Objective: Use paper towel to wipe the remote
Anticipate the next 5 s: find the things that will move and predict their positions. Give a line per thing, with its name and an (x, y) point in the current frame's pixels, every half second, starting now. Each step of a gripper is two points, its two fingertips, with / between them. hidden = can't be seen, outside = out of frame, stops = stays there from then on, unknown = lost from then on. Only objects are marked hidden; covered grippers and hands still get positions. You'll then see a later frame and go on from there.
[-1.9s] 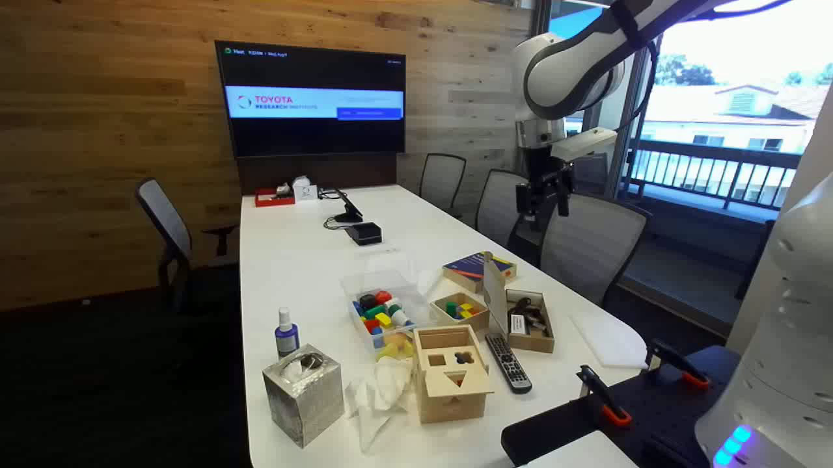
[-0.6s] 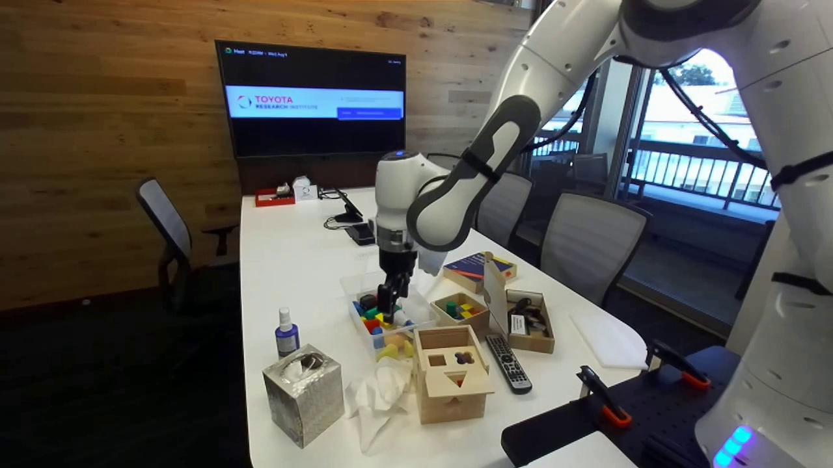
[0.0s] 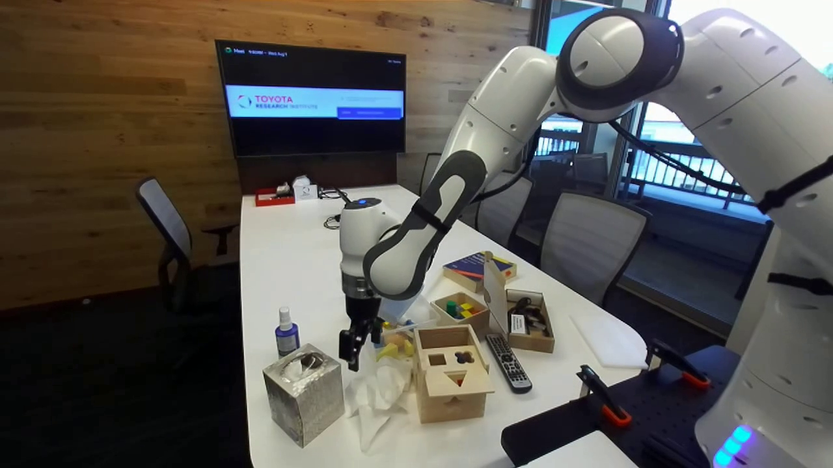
white paper towel: (379, 398) (379, 398) (379, 398) (379, 398) (378, 397) (375, 394) (368, 379) (387, 345) (450, 326) (488, 326) (499, 337)
gripper: (374, 343)/(354, 367) (383, 361)/(355, 385) (398, 369)/(368, 392) (392, 379)/(371, 396) (380, 388)/(377, 391) (375, 385)/(375, 385) (367, 366)/(366, 367) (393, 328)/(392, 328) (457, 303)/(456, 304) (506, 308)/(506, 308) (509, 329)/(508, 330)

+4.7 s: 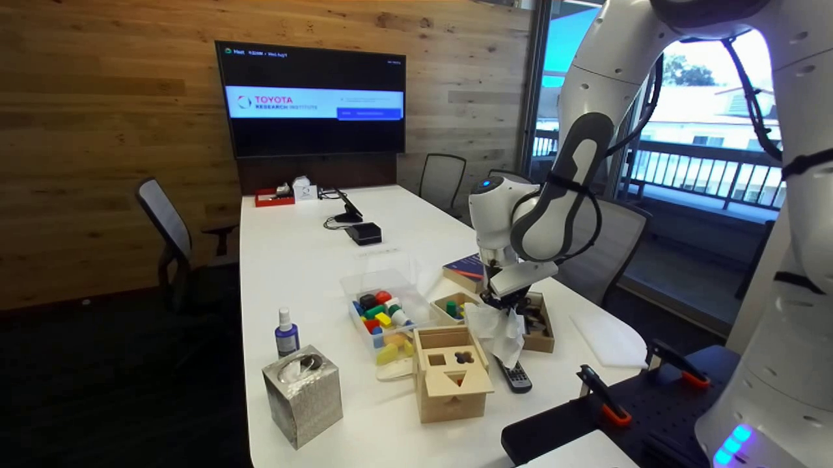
white paper towel: (497, 330) (500, 343) (503, 356) (507, 369) (514, 378) (512, 370) (505, 357) (504, 354) (508, 365) (515, 378) (517, 375)
black remote control: (508, 363) (508, 363) (508, 364) (508, 364) (509, 364) (509, 364) (508, 364) (508, 364) (511, 373) (515, 385) (516, 386)
gripper: (510, 315)/(509, 315) (504, 342)/(503, 342) (500, 353)/(500, 354) (500, 370)/(499, 371) (512, 384)/(511, 384) (513, 364)/(513, 364) (505, 347)/(504, 347) (505, 343)/(505, 343) (510, 362)/(510, 362) (517, 377)/(516, 377) (521, 371)/(520, 371)

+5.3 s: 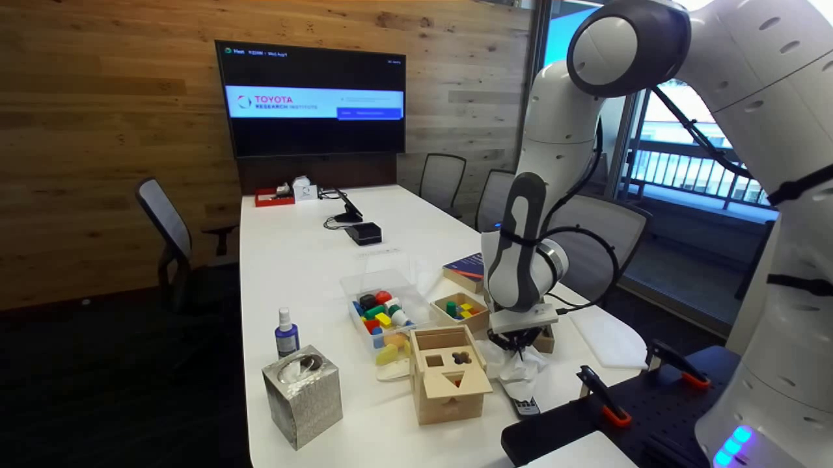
white paper towel: (514, 365) (511, 362) (508, 358) (506, 362) (515, 380) (520, 391) (518, 394) (517, 382) (516, 372) (515, 362) (501, 342)
gripper: (519, 358)/(518, 358) (515, 345)/(514, 346) (516, 345)/(515, 345) (514, 347)/(514, 347) (521, 362)/(520, 363) (526, 372)/(526, 372) (518, 374)/(518, 374) (520, 365)/(519, 365) (522, 355)/(521, 355) (522, 347)/(522, 347) (506, 335)/(506, 335)

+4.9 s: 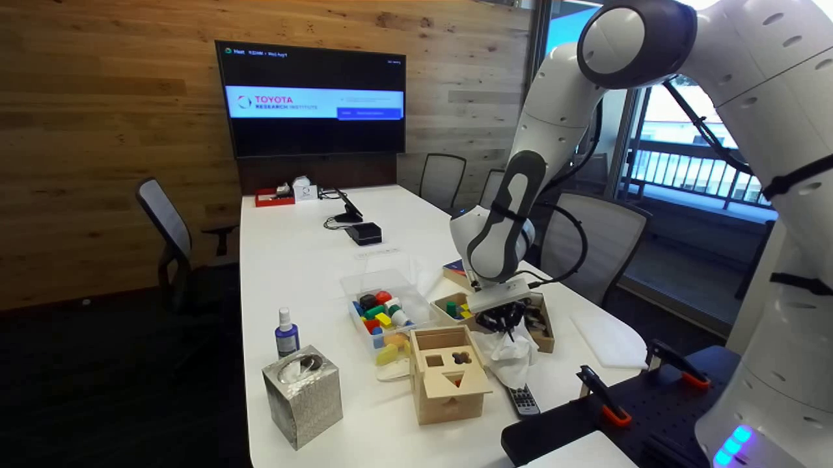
white paper towel: (508, 352) (484, 313) (445, 289) (394, 310) (371, 343) (379, 349) (382, 358) (378, 372) (377, 380) (377, 396) (377, 404)
gripper: (510, 340)/(510, 340) (494, 302)/(494, 302) (458, 268)/(457, 268) (396, 291)/(395, 291) (369, 324)/(368, 324) (393, 330)/(393, 330) (391, 339)/(390, 339) (385, 351)/(385, 351) (383, 359)/(382, 361) (379, 350)/(377, 359) (382, 318)/(378, 329)

